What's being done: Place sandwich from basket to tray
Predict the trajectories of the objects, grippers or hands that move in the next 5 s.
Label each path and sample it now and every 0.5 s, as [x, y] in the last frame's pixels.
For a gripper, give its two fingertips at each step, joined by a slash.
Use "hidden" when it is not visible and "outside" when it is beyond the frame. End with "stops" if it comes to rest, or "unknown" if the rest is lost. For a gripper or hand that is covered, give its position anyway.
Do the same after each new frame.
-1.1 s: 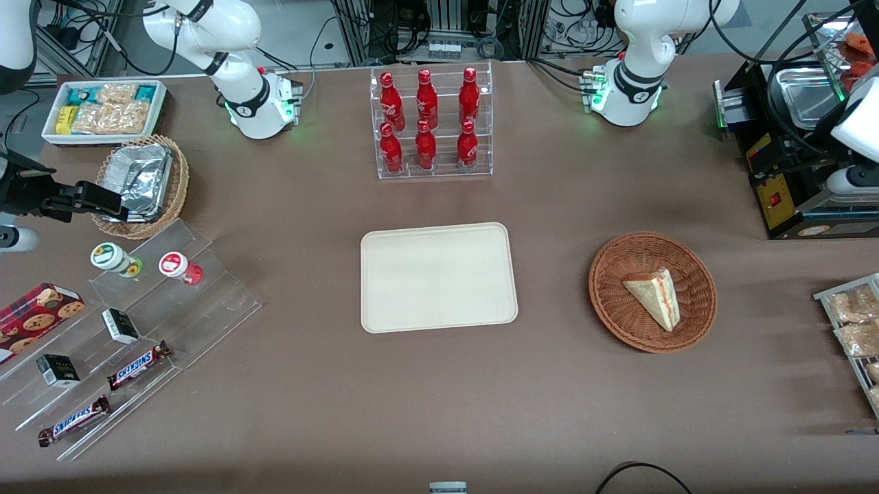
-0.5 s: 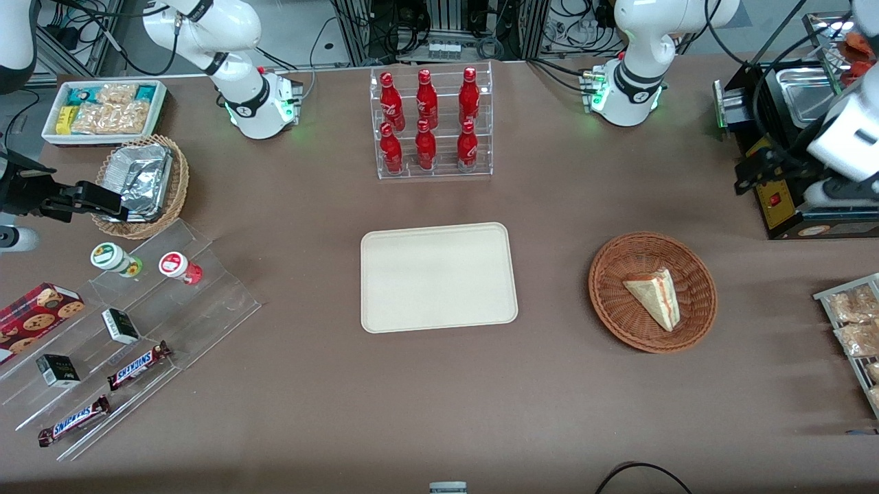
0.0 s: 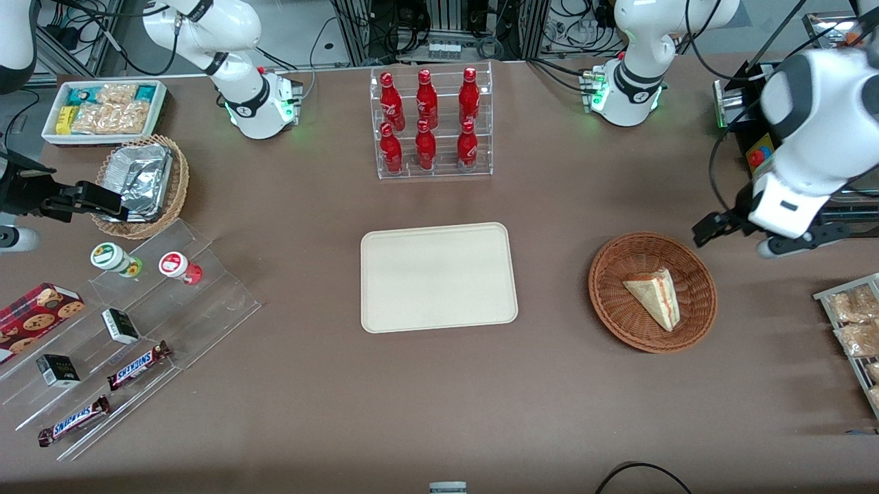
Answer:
triangular sandwich: [657, 296] [657, 296] [657, 296] [657, 296] [657, 296] [638, 292] [619, 288] [532, 273] [464, 268] [440, 269] [438, 270]
gripper: [699, 243]/[742, 232] [666, 270]/[698, 251] [644, 283]/[674, 264] [643, 289]/[672, 270] [644, 290]/[667, 277] [654, 292]/[662, 287] [621, 272]/[627, 270] [528, 240]/[535, 239] [456, 241]/[462, 240] [435, 251]/[441, 250] [434, 253]/[440, 253]

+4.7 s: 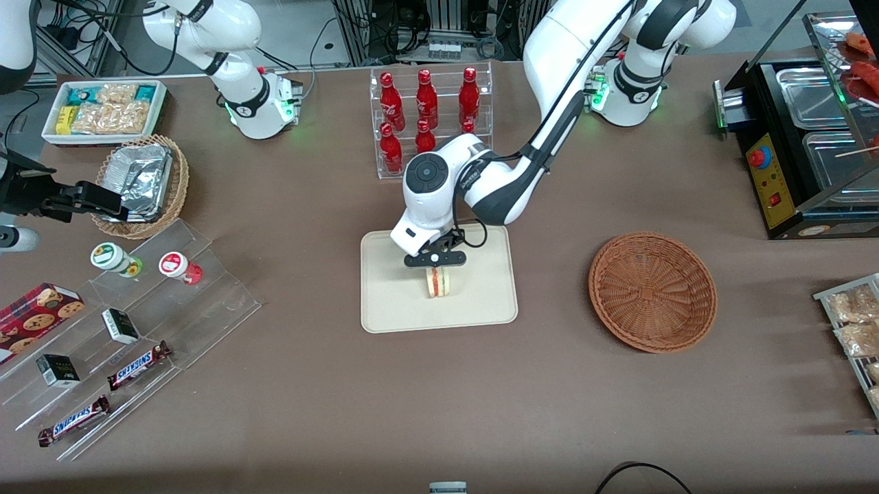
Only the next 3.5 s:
gripper: [434, 252]/[440, 251] [435, 253]/[441, 253] [427, 253]/[444, 252] [430, 255]/[470, 249] [516, 245]/[563, 235] [626, 215]/[680, 210] [703, 165]/[762, 168] [713, 169]/[771, 172]

